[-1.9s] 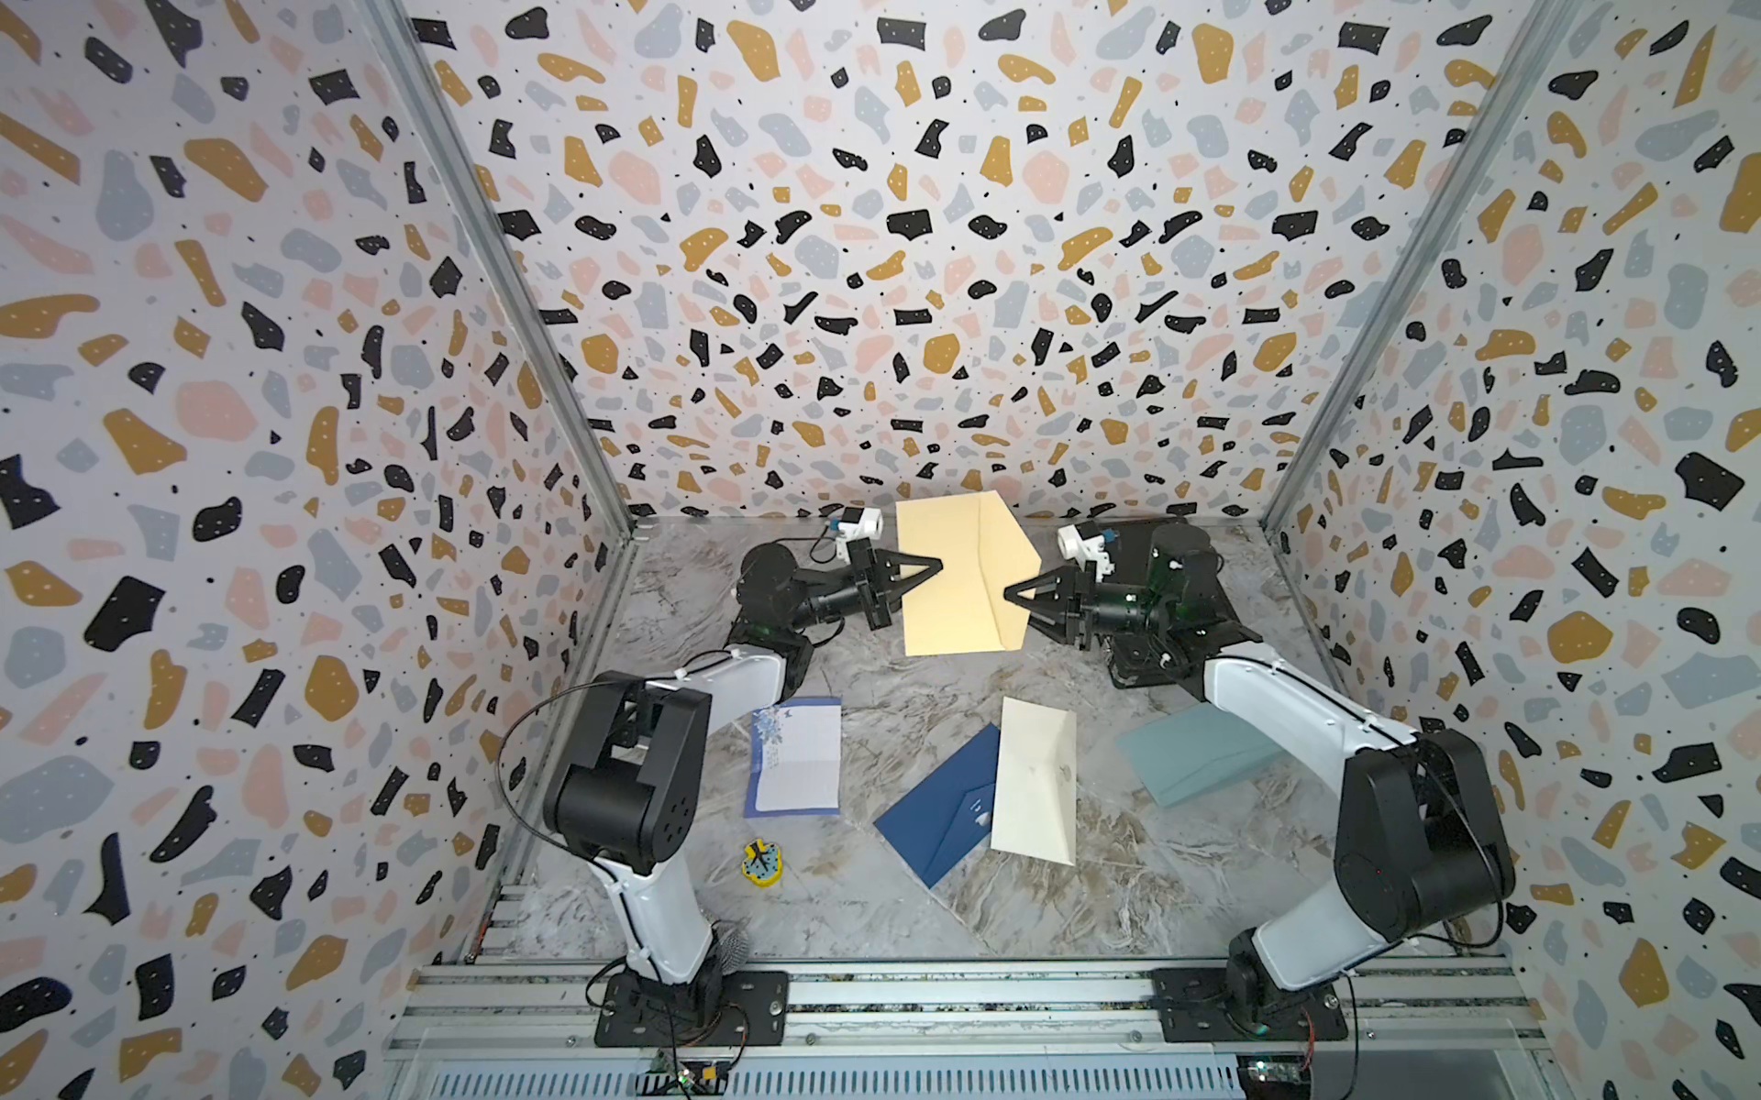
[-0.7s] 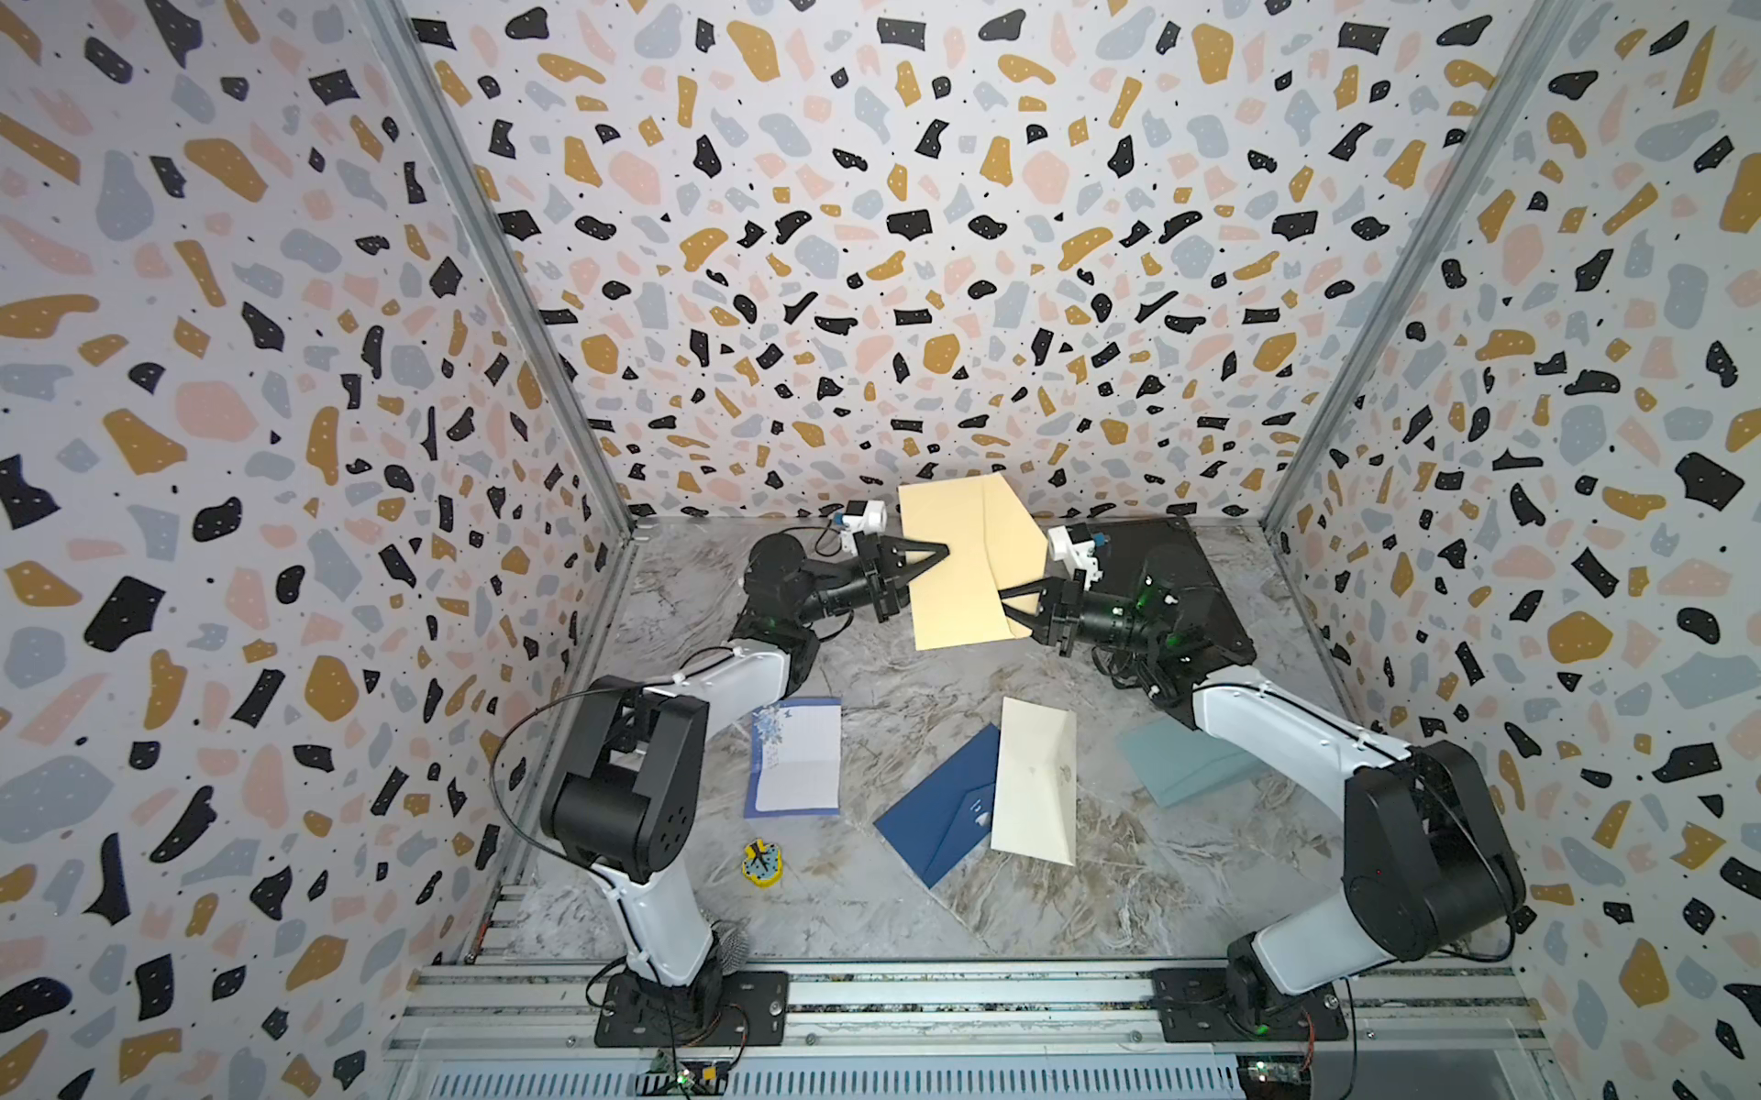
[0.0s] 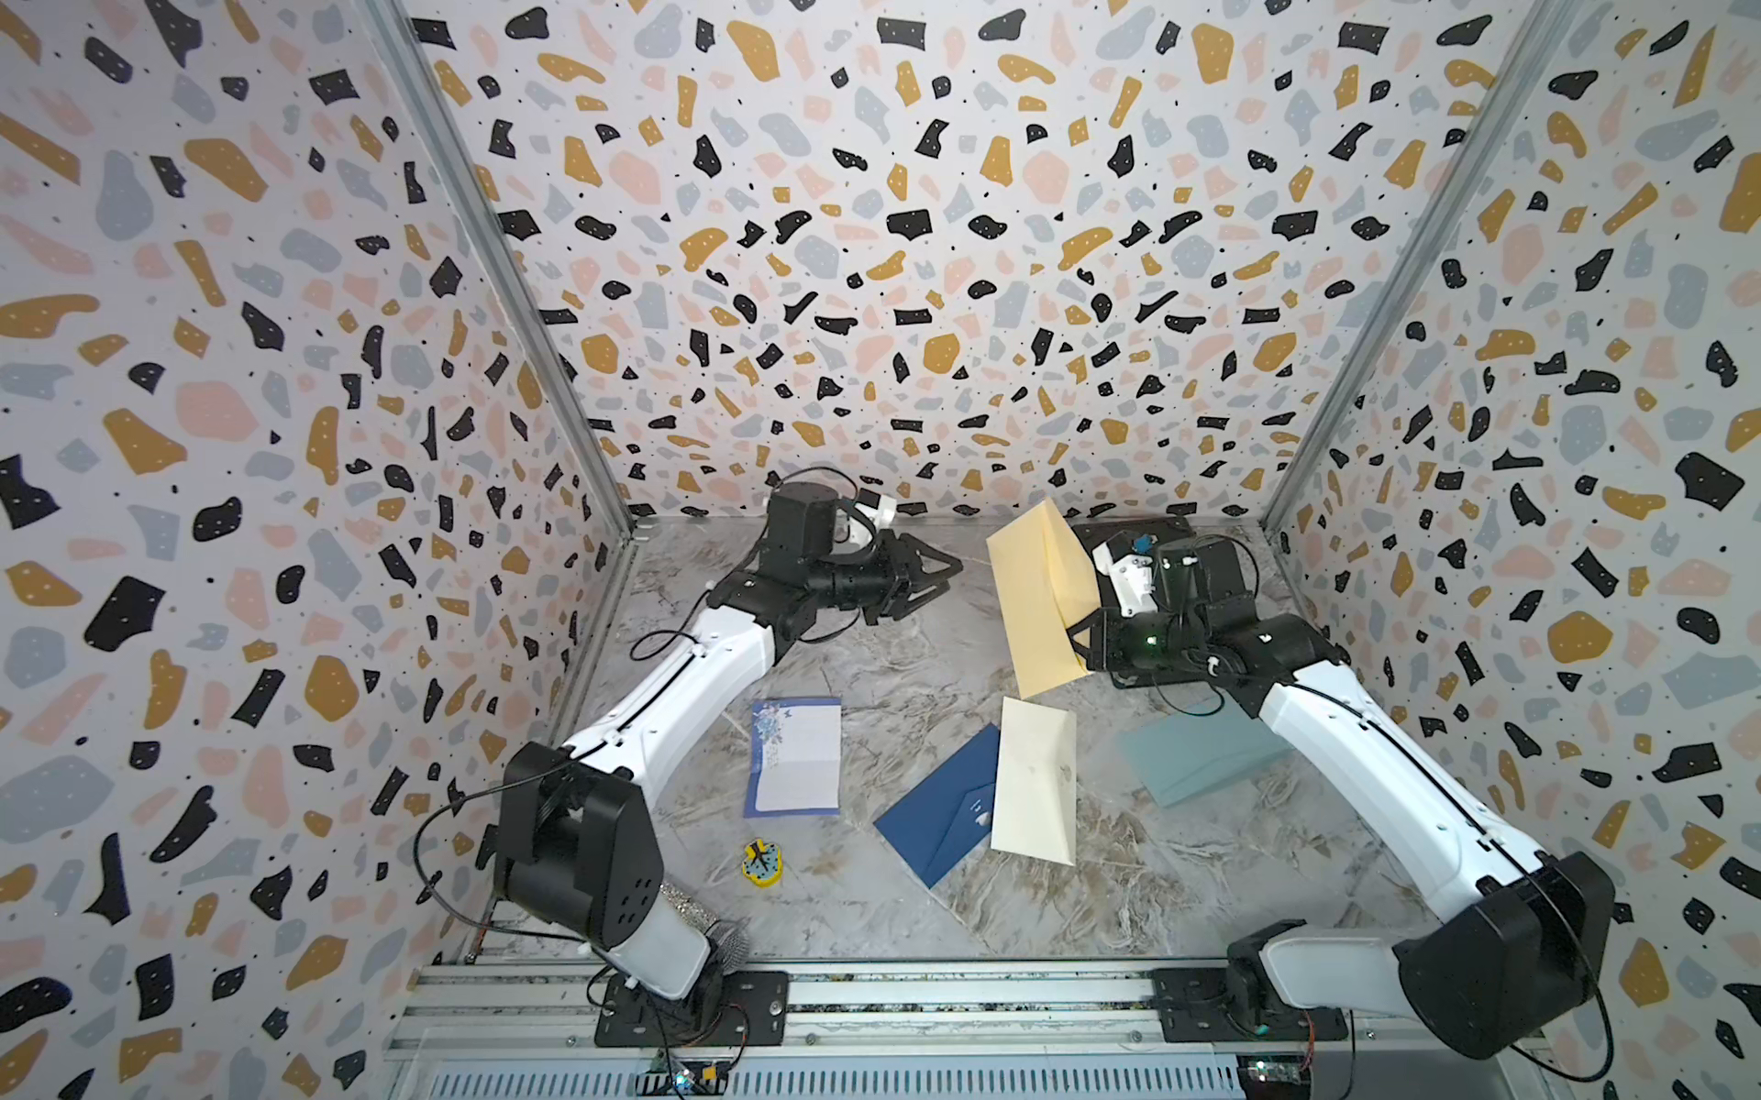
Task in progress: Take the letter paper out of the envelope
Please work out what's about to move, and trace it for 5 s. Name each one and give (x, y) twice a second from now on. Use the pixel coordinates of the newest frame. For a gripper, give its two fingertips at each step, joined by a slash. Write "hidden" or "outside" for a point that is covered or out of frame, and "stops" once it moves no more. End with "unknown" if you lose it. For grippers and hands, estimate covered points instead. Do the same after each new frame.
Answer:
yellow envelope: (1043, 597) (1027, 601) (1013, 610) (1010, 612) (1010, 618) (1011, 628) (1018, 632) (1024, 637) (1035, 643) (1009, 613) (1023, 608)
green-bordered letter paper: hidden hidden hidden hidden hidden hidden hidden hidden (988, 613) (954, 655) (950, 660)
left gripper: (966, 564)/(949, 588) (1021, 584)/(1011, 598) (1024, 591)/(1018, 599) (1017, 596)/(1011, 604) (1009, 604)/(1004, 613) (995, 613)/(990, 621) (992, 609)/(986, 616) (988, 605)/(983, 611) (974, 588)/(969, 597) (940, 632)/(935, 641) (936, 638)/(930, 646)
right gripper: (1068, 630)/(1070, 638) (1052, 639)/(1054, 647) (1038, 651)/(1041, 659) (1034, 652)/(1037, 661) (1028, 659)/(1031, 668) (1016, 678)/(1019, 687) (1022, 674)/(1025, 682) (1027, 669)/(1030, 677) (1040, 654)/(1043, 663) (1032, 616)/(1035, 624) (1050, 616)/(1053, 624)

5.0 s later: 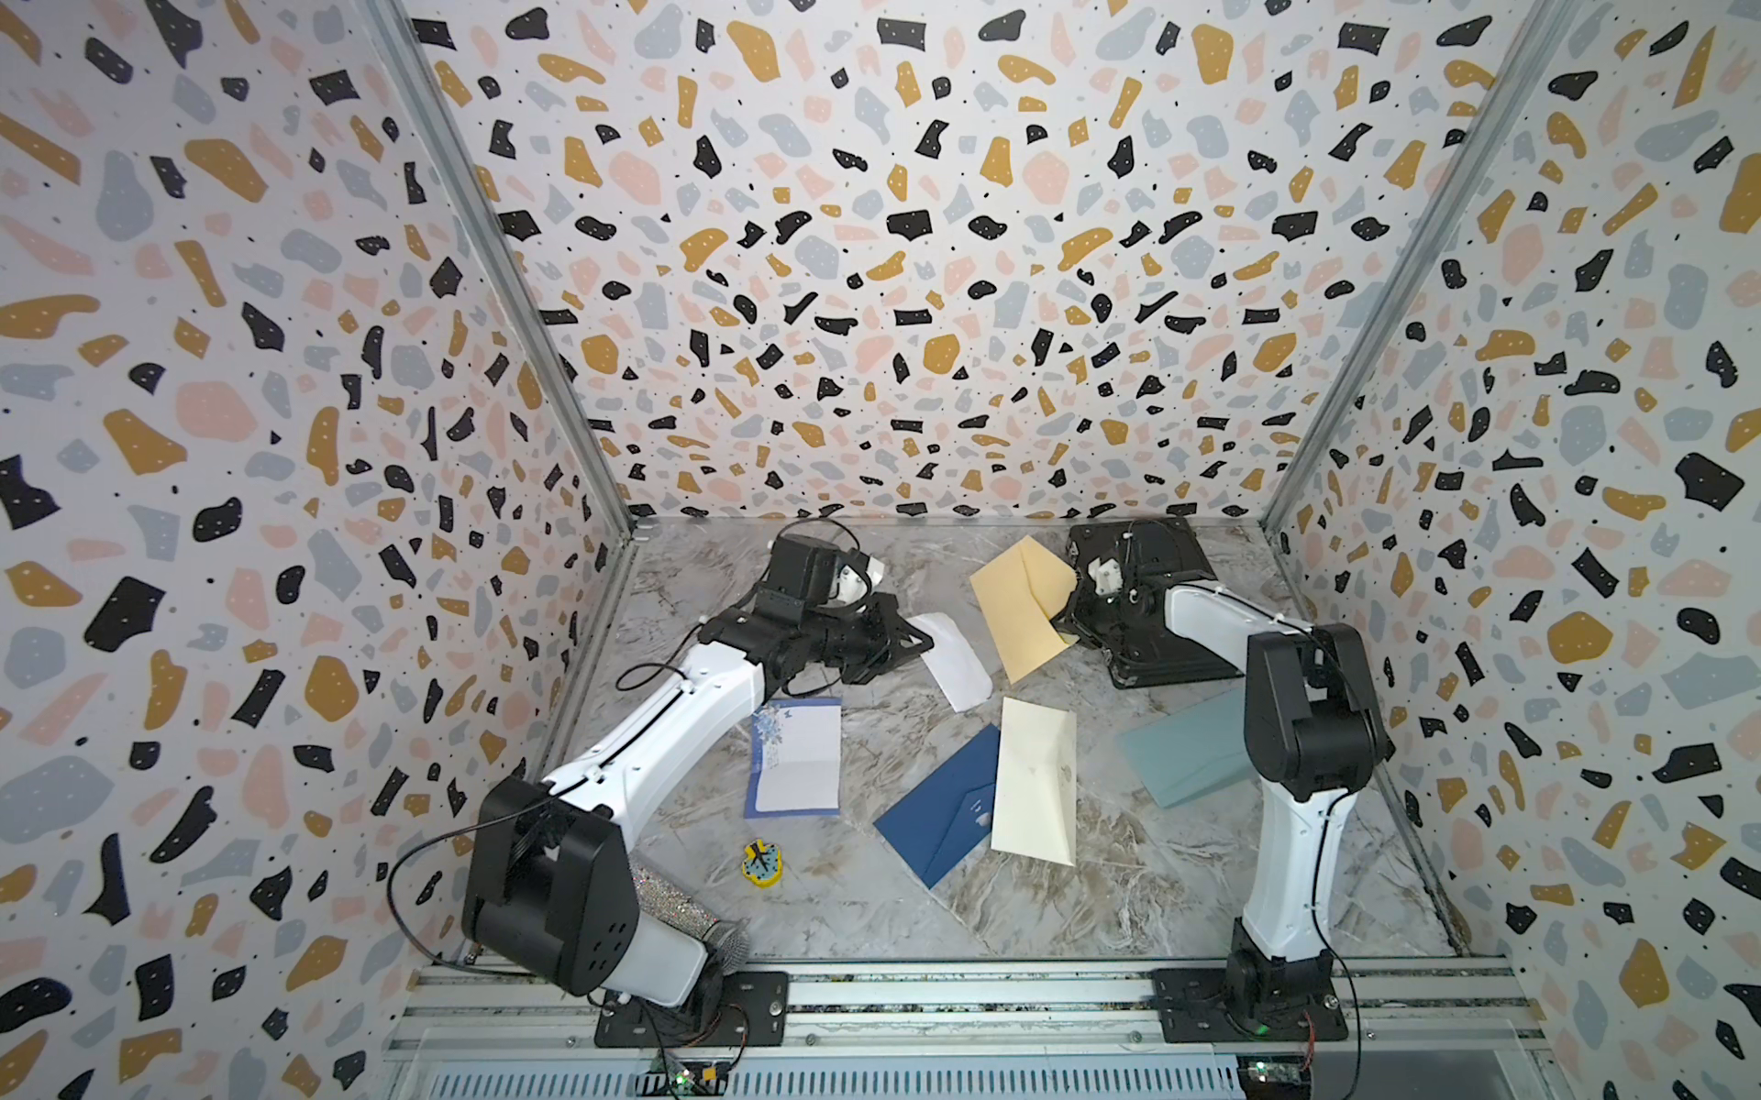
green-bordered letter paper: (949, 660) (954, 655) (970, 632) (984, 609) (990, 615) (998, 624) (1001, 627) (1010, 632) (1018, 640) (1018, 633) (1025, 603)
left gripper: (935, 638)/(930, 646) (939, 633)/(934, 641) (953, 611)/(947, 619) (964, 590)/(959, 598) (968, 596)/(965, 604) (976, 604)/(973, 610) (977, 605)/(974, 613) (985, 613)/(982, 621) (994, 629)/(991, 637) (999, 623)/(997, 628) (1005, 598)/(1001, 605)

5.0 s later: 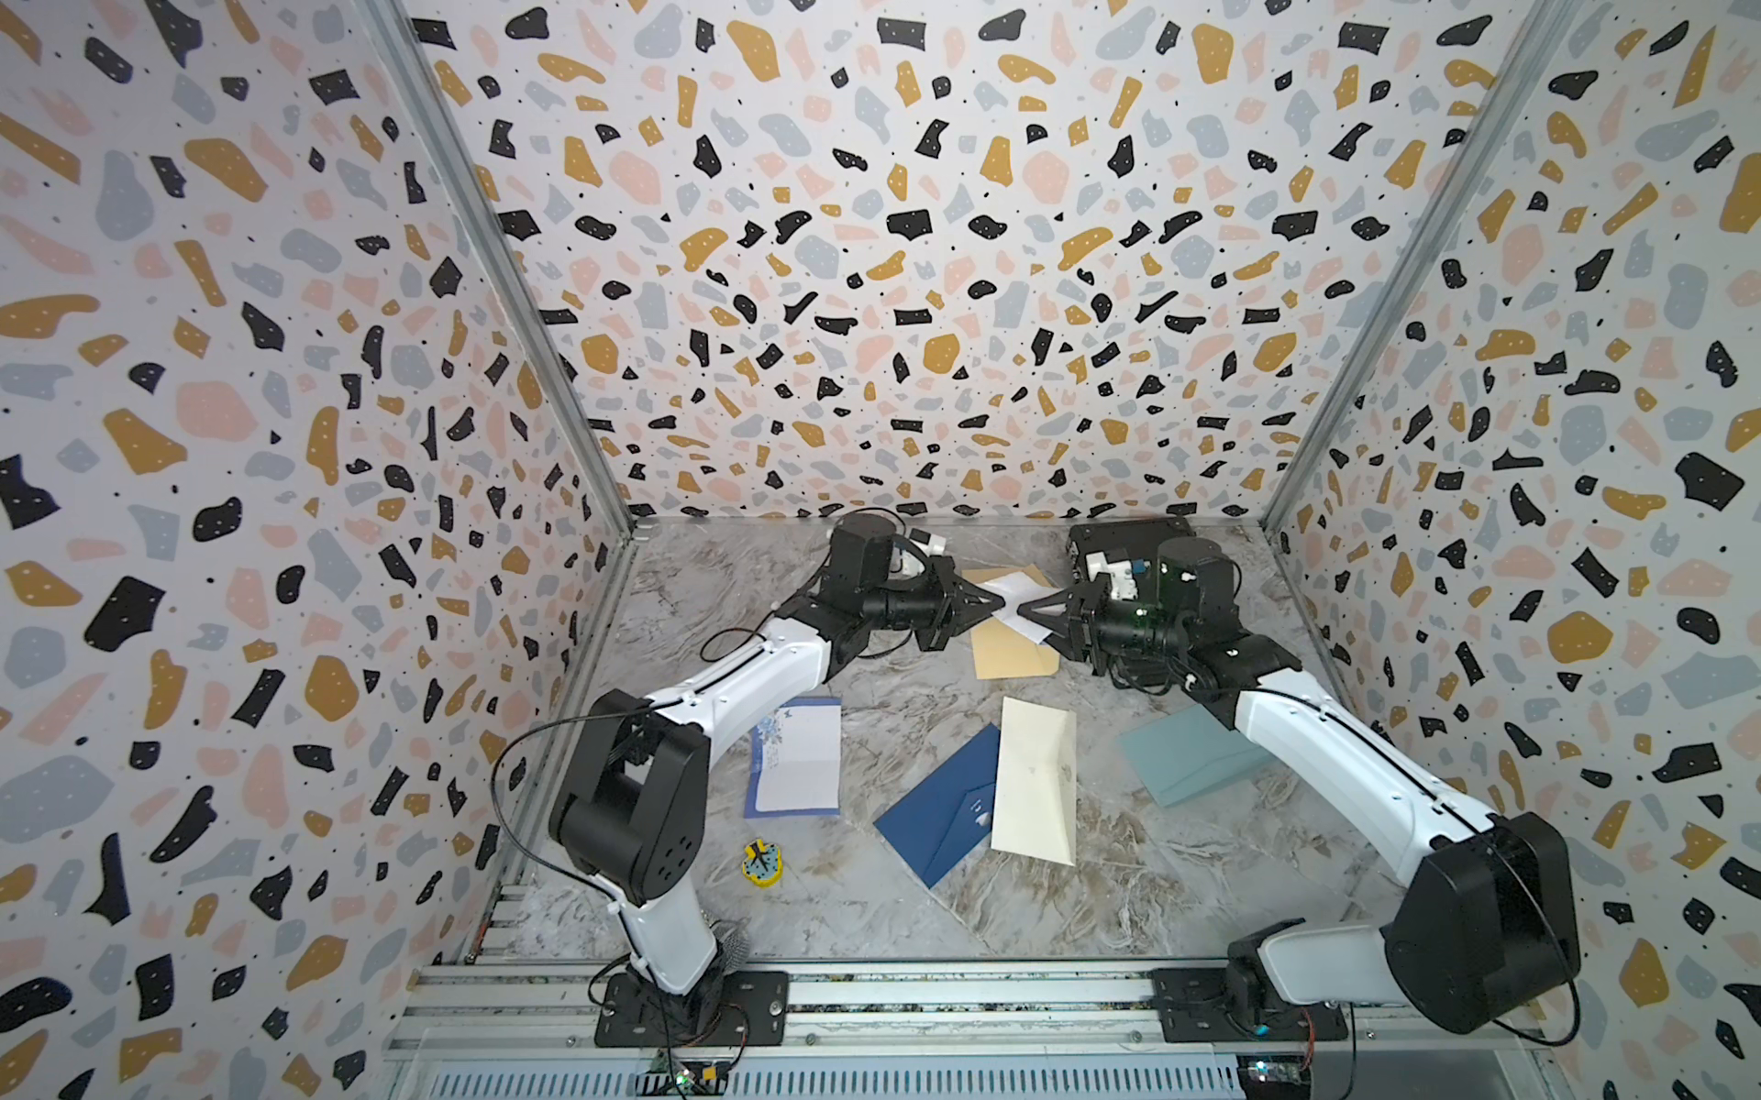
green-bordered letter paper: (1024, 605) (1042, 580) (1041, 588) (1036, 604) (1033, 624) (1032, 643) (1023, 651) (1015, 658) (1009, 658) stops
left gripper: (1007, 599)/(1004, 605) (975, 570)/(961, 607) (967, 579)/(944, 623) (966, 598)/(935, 642) (971, 599)/(938, 644) (977, 594)/(944, 641) (974, 612)/(948, 650) (970, 630)/(952, 660) (969, 641)/(957, 663) (969, 641)/(961, 657) (966, 634)/(963, 641)
right gripper: (1018, 605)/(1046, 641) (1036, 598)/(1043, 611) (1035, 610)/(1038, 618) (1028, 626)/(1033, 635) (1023, 643)/(1028, 651) (1018, 660)/(1024, 668) (1007, 660)/(1012, 668) (997, 660)/(1000, 668) stops

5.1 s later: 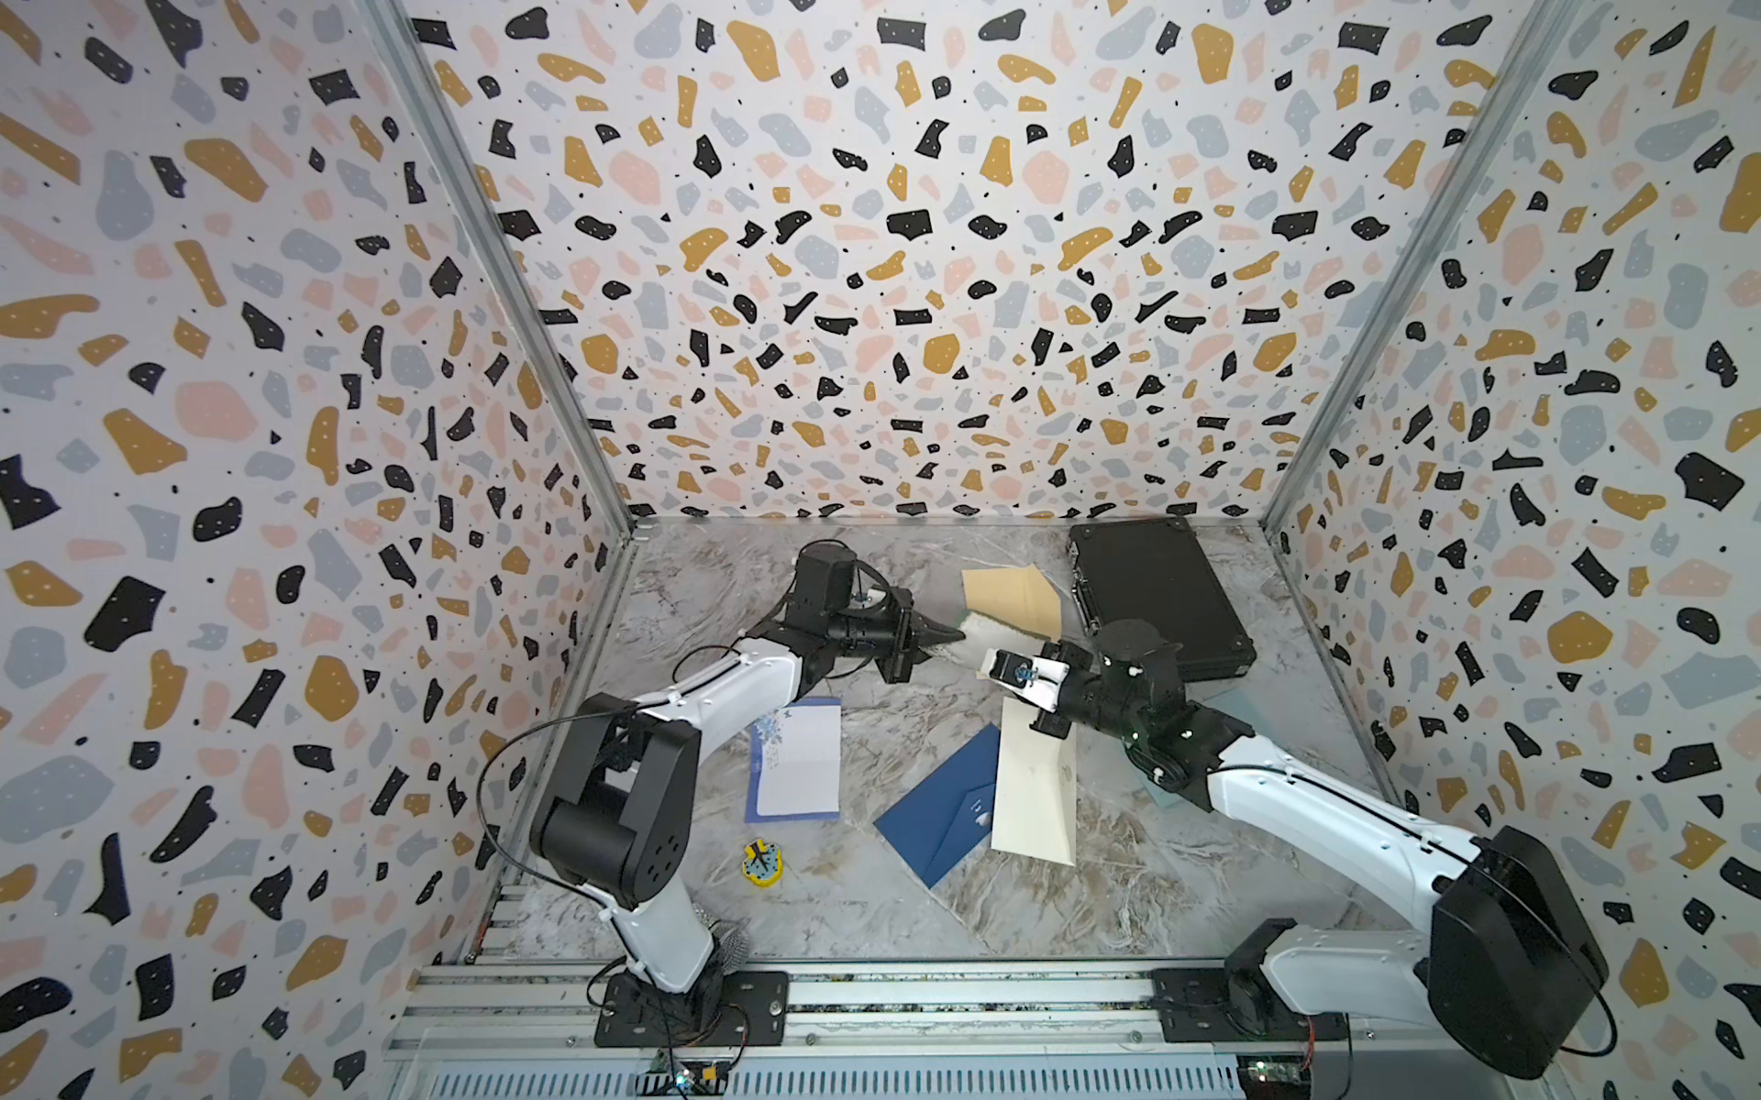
green-bordered letter paper: (996, 652) (977, 627) (969, 616) (914, 639) (912, 684) (918, 702) stops
cream envelope: (1035, 781) (1035, 781) (1035, 781) (1035, 781) (1035, 781) (1035, 781) (1035, 781) (1035, 781) (1035, 781) (1042, 771) (1056, 697)
left gripper: (966, 632)/(963, 638) (952, 608)/(949, 613) (941, 599)/(938, 605) (896, 618)/(891, 624) (897, 666)/(892, 673) (902, 686)/(896, 694) (898, 690)/(892, 699) (904, 668)/(895, 688) (917, 676)/(902, 697) (940, 717)/(916, 738) (949, 672)/(914, 700)
right gripper: (991, 665)/(993, 674) (1001, 657)/(1001, 685) (1015, 646)/(1001, 685) (1061, 689)/(1049, 710) (1057, 718)/(1063, 739) (1076, 725)/(1081, 752) (1074, 740)/(1074, 763) (1059, 746)/(1060, 771) (1040, 756)/(1042, 779) (1041, 760)/(1044, 773) (1071, 681)/(1074, 693)

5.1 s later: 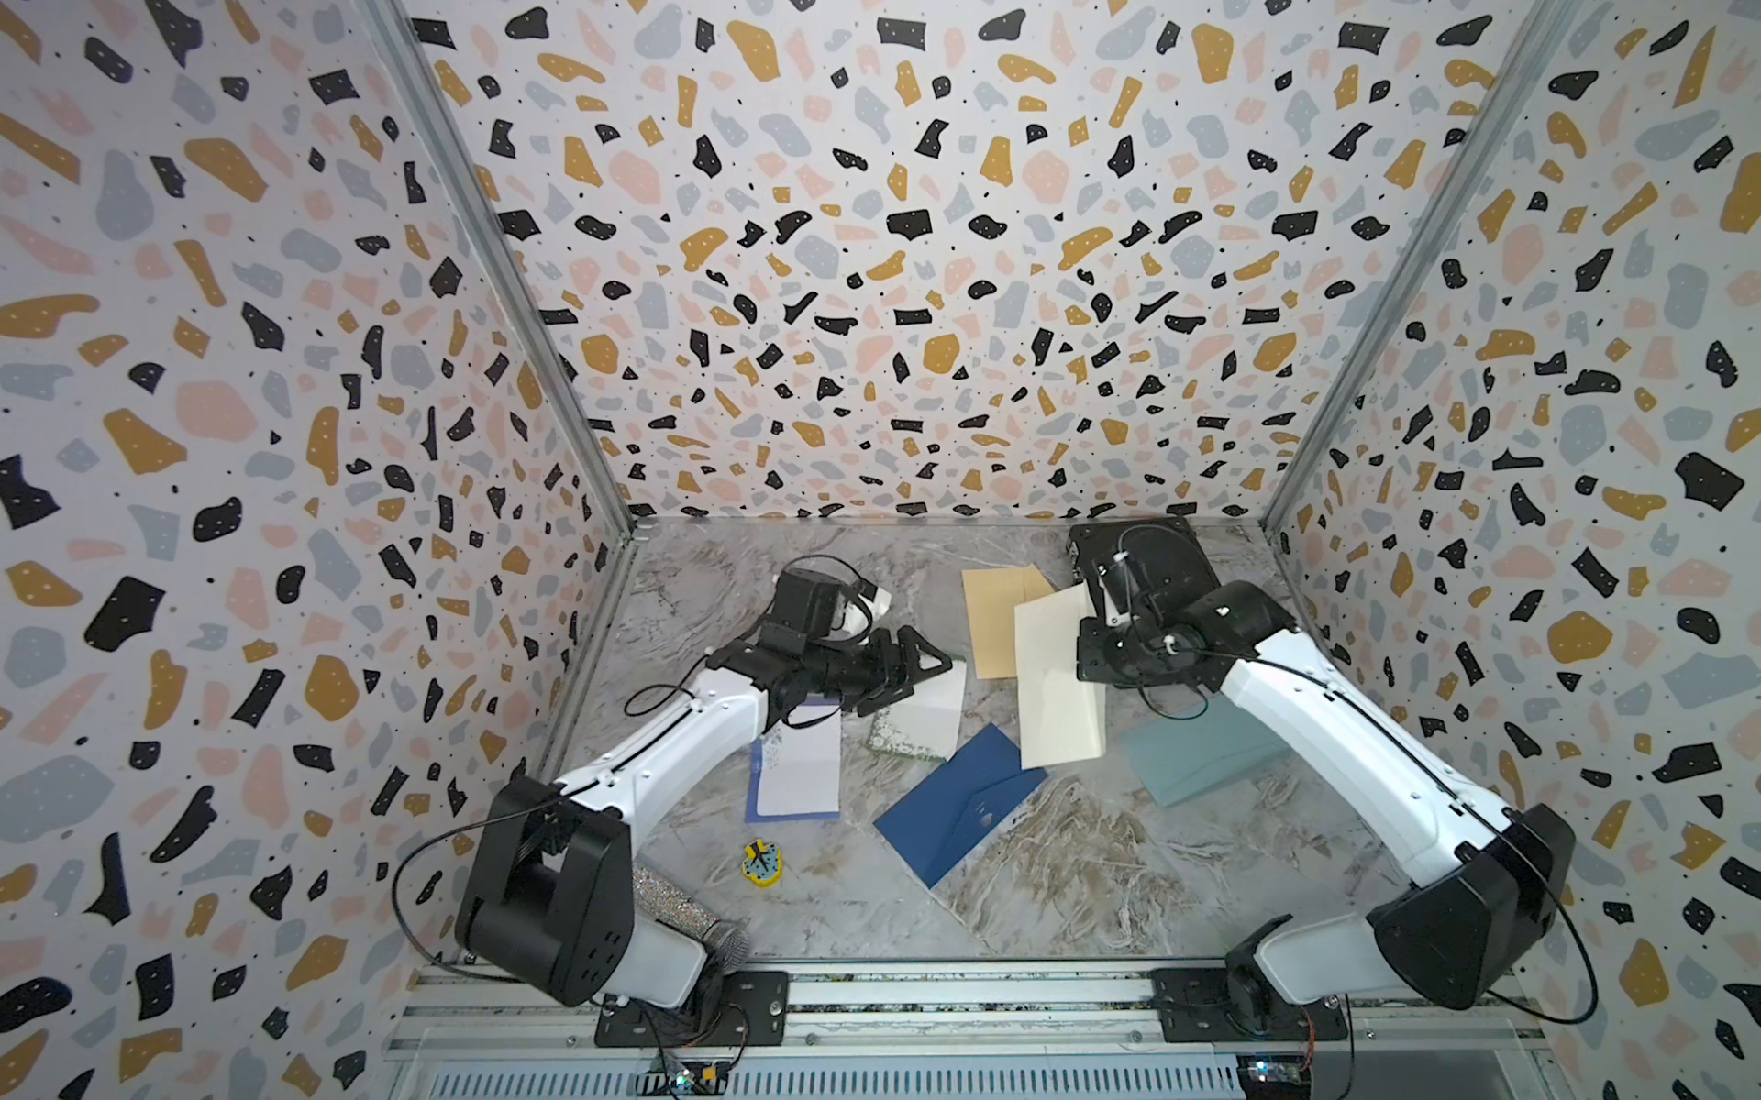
cream envelope: (1059, 676) (1000, 641) (967, 623) (963, 602) (964, 587) (966, 580) (968, 573) (1009, 587) (1059, 605) (1040, 605) (1024, 611)
left gripper: (952, 660)/(914, 690) (946, 630)/(915, 662) (944, 613)/(930, 632) (944, 585)/(943, 595) (944, 569)/(944, 577) (944, 564)/(944, 571) (944, 559)/(944, 565) (957, 567)/(954, 576) (974, 577)/(966, 591) (1007, 575)/(999, 588) (1013, 569)/(1004, 583)
right gripper: (1079, 660)/(1081, 671) (1036, 615)/(1037, 623) (1006, 600)/(1008, 608) (1001, 595)/(1004, 603) (1000, 593)/(1004, 604) (997, 592)/(1003, 607) (994, 591)/(1002, 610) (1028, 608)/(1033, 623) (1070, 630)/(1073, 638) (1059, 638)/(1062, 646) (1043, 641)/(1046, 649)

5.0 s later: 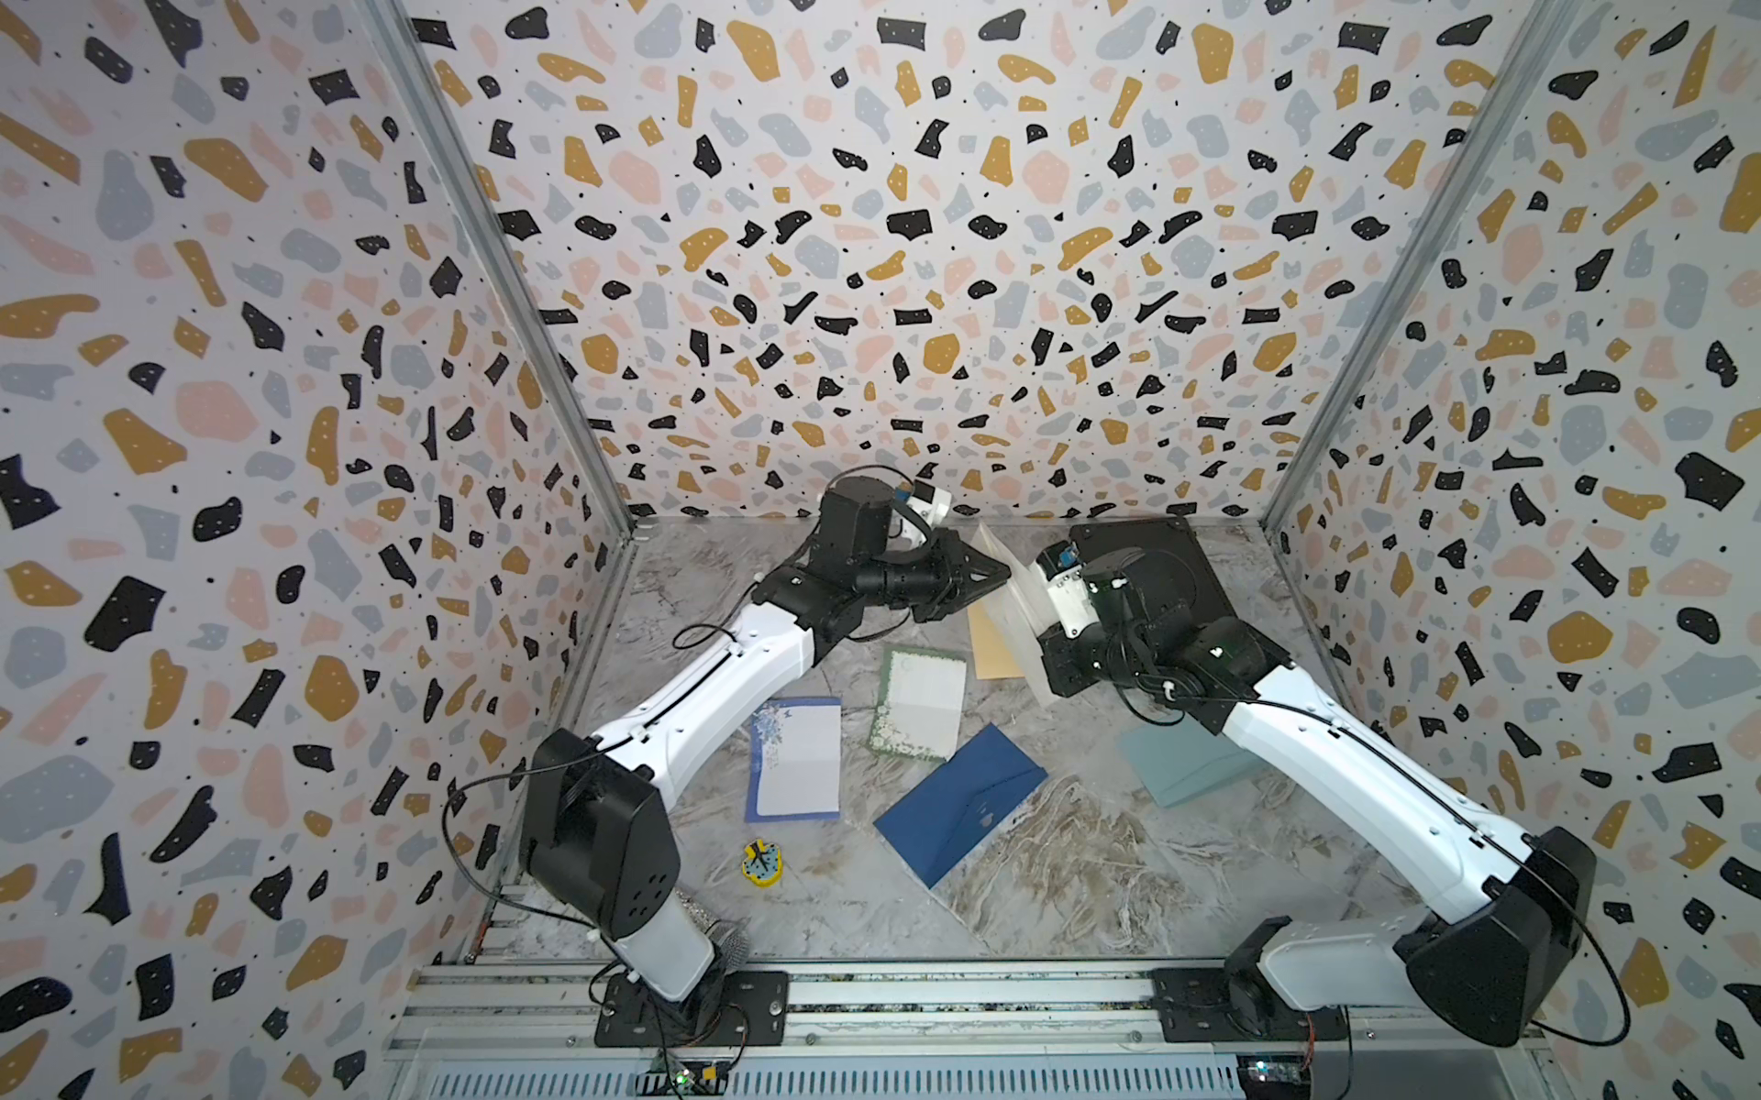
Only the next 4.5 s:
cream envelope: (1024, 611) (1017, 617) (1015, 624) (1013, 627) (1015, 638) (1018, 646) (1026, 643) (1057, 641) (1109, 720) (1103, 767)
white folded letter paper: hidden hidden hidden hidden hidden hidden (999, 627) (977, 591) (969, 671) (985, 698)
left gripper: (1013, 569)/(1004, 583) (1014, 579)/(1006, 590) (1013, 591)/(1004, 602) (1004, 602)/(996, 611) (993, 613)/(988, 621) (991, 619)/(985, 627) (985, 599)/(980, 608) (966, 569)/(960, 577) (957, 649)/(952, 657) (971, 676)/(966, 685)
right gripper: (1043, 641)/(1046, 649) (1033, 643)/(1036, 651) (1026, 646)/(1029, 654) (1015, 660)/(1018, 668) (1004, 676)/(1007, 685) (991, 682)/(996, 690) (999, 671)/(1004, 679) (1040, 646)/(1043, 654) (1103, 715)/(1103, 726) (1117, 786)/(1117, 797)

